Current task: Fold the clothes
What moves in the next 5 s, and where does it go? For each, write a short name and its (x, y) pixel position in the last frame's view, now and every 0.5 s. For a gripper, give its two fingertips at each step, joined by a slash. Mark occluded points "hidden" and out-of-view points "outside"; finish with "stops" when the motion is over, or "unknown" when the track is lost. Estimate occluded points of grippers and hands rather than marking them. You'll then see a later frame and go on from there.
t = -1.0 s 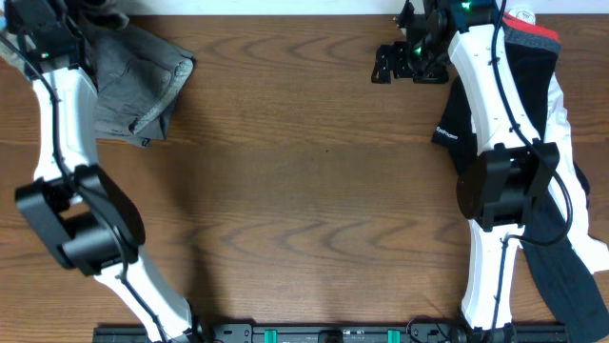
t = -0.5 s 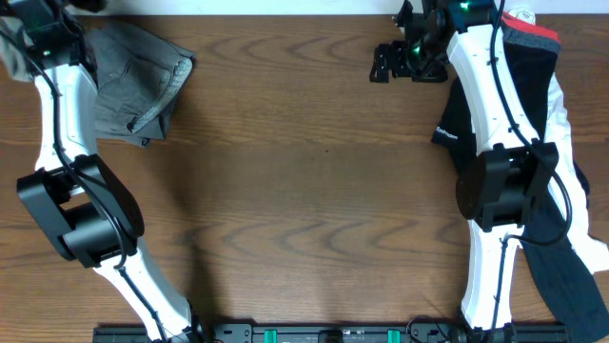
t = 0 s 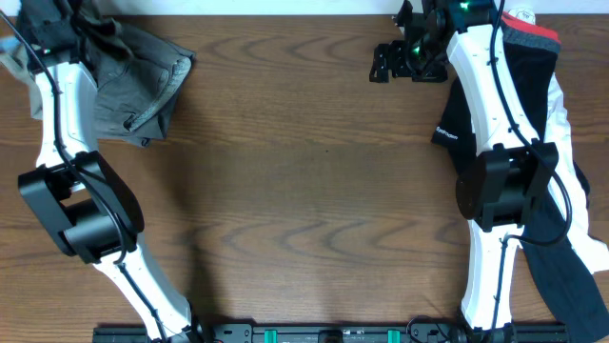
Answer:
khaki shorts: (59, 53) (94, 70) (113, 73) (116, 73) stops
robot's left gripper: (38, 21)/(39, 21) (120, 50)/(121, 50) (153, 77)/(179, 86) (140, 32)/(164, 33) (102, 59)/(119, 55) (106, 88)/(124, 81) (65, 60)/(103, 43) (24, 31)/(78, 5) (25, 32)/(79, 6) (25, 33)/(79, 7) (29, 40)/(83, 15)
robot's right gripper: (371, 77)/(411, 78) (365, 76)/(405, 76) (363, 77)/(403, 76) (363, 75)/(403, 73) (364, 79)/(404, 77) (363, 75)/(403, 72) (362, 51)/(403, 44) outside outside outside (445, 125)/(505, 114)

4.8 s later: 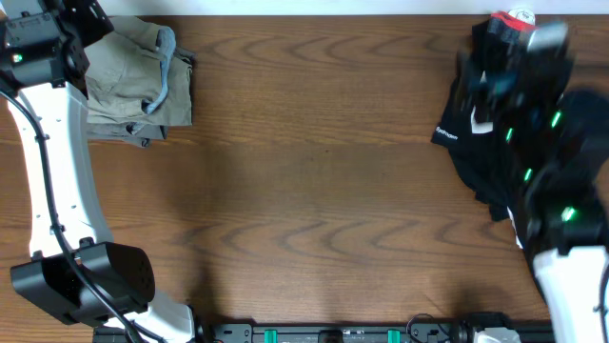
robot's left gripper: (27, 36)/(81, 10) (29, 40)/(83, 15) (29, 40)/(83, 15) (29, 40)/(83, 15) (29, 40)/(83, 15) (35, 61)/(91, 36) (92, 92)/(152, 74) (153, 186)/(201, 176) (158, 202)/(206, 194) stops
robot's right gripper: (455, 62)/(521, 49) (438, 170)/(493, 161) (433, 190)/(485, 182) stops

